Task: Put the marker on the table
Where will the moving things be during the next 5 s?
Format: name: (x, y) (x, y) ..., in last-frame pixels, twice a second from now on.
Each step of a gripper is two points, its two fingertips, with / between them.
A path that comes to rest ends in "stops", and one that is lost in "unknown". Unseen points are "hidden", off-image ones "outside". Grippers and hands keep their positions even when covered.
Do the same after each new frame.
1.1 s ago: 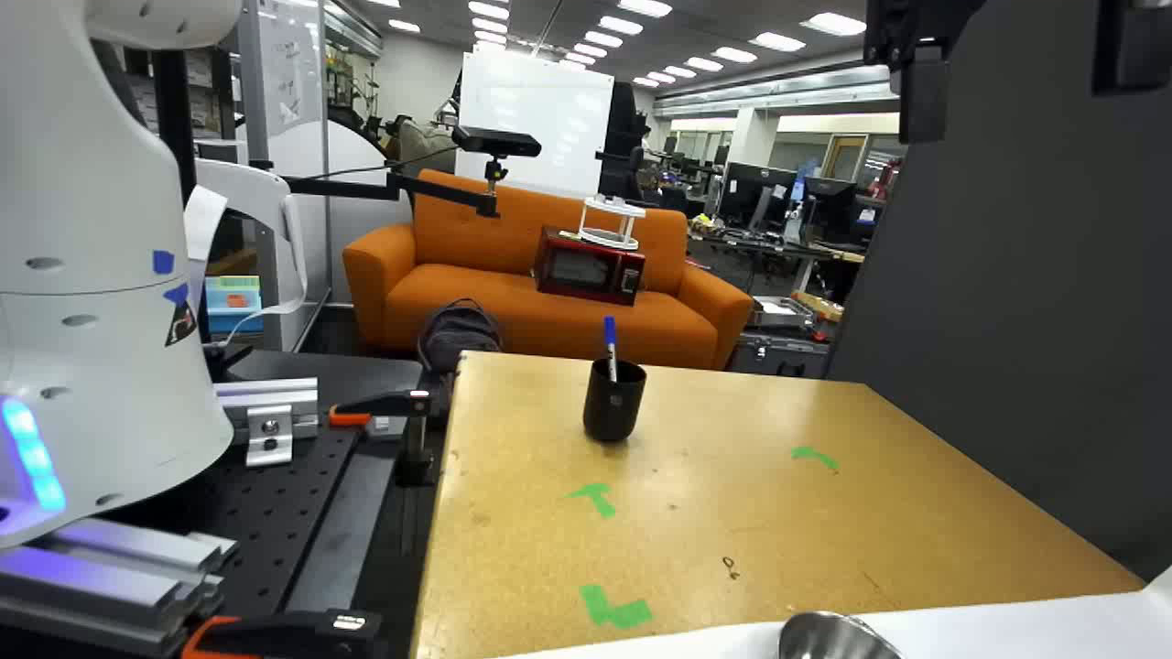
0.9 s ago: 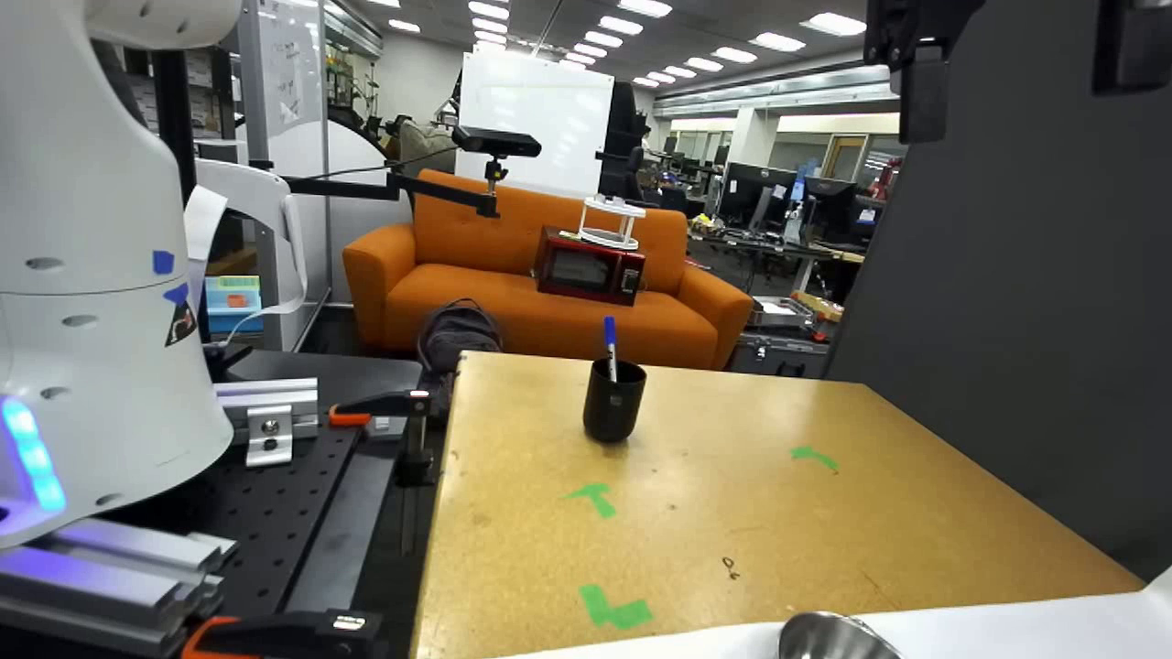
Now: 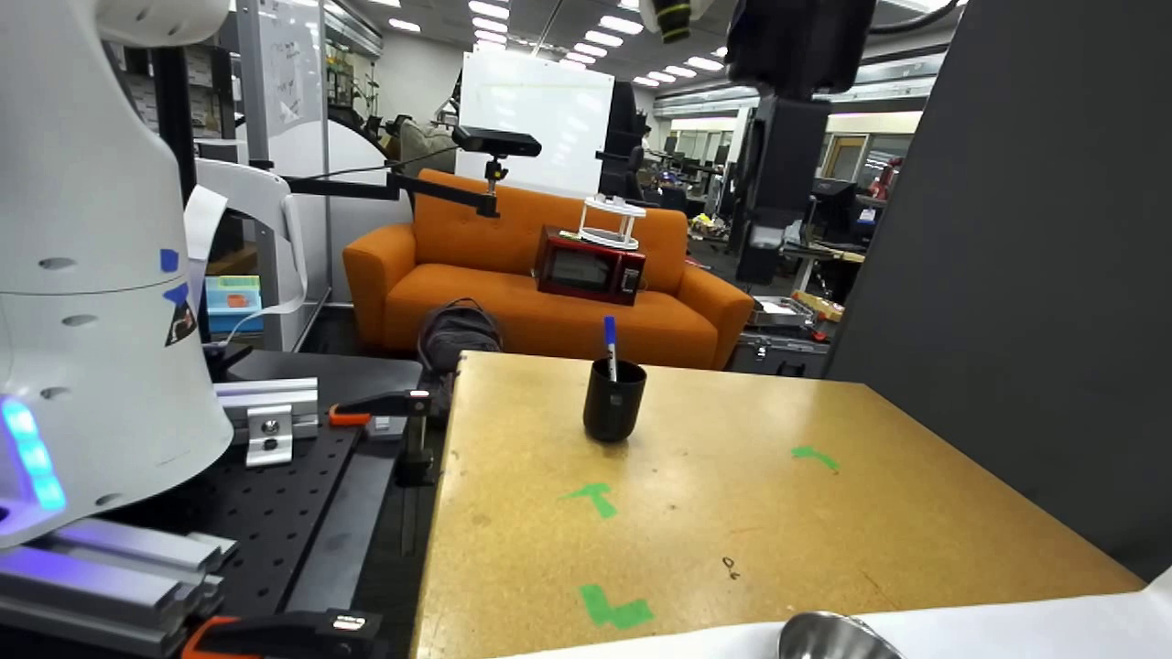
gripper: (763, 280)/(745, 250) (686, 315)/(720, 281) (676, 318)/(716, 283) (632, 336)/(685, 307) (584, 353)/(652, 341) (572, 341)/(639, 341) (577, 343)/(626, 344) (582, 349)/(623, 349) (603, 364)/(632, 363) (609, 366)/(637, 364) (596, 377)/(622, 376)

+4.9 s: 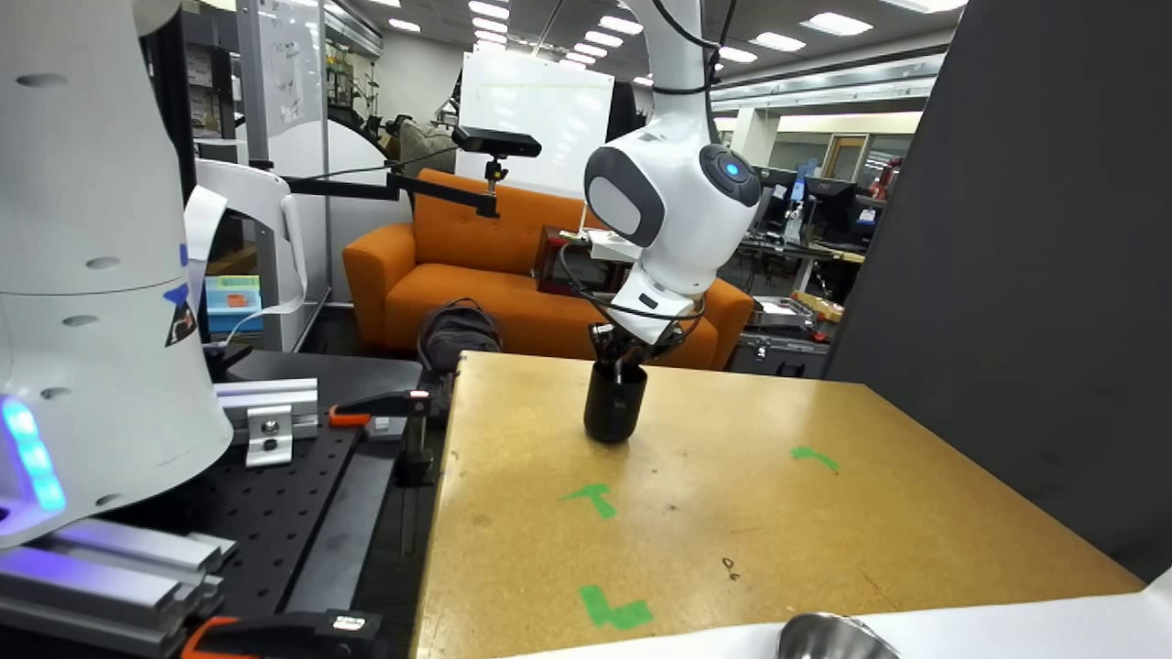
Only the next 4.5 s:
marker with blue cap: (617, 370) (617, 377) (619, 367) (636, 324) (689, 296) (726, 375) (694, 462) (682, 477) (669, 493) (663, 502)
gripper: (605, 372)/(626, 371) (599, 383)/(609, 382) (604, 378)/(613, 378) (629, 331)/(639, 330) (690, 297)/(700, 294) (720, 384)/(732, 382) (688, 468)/(700, 468) (671, 501)/(690, 501) (646, 505)/(702, 506) (643, 482)/(710, 480)

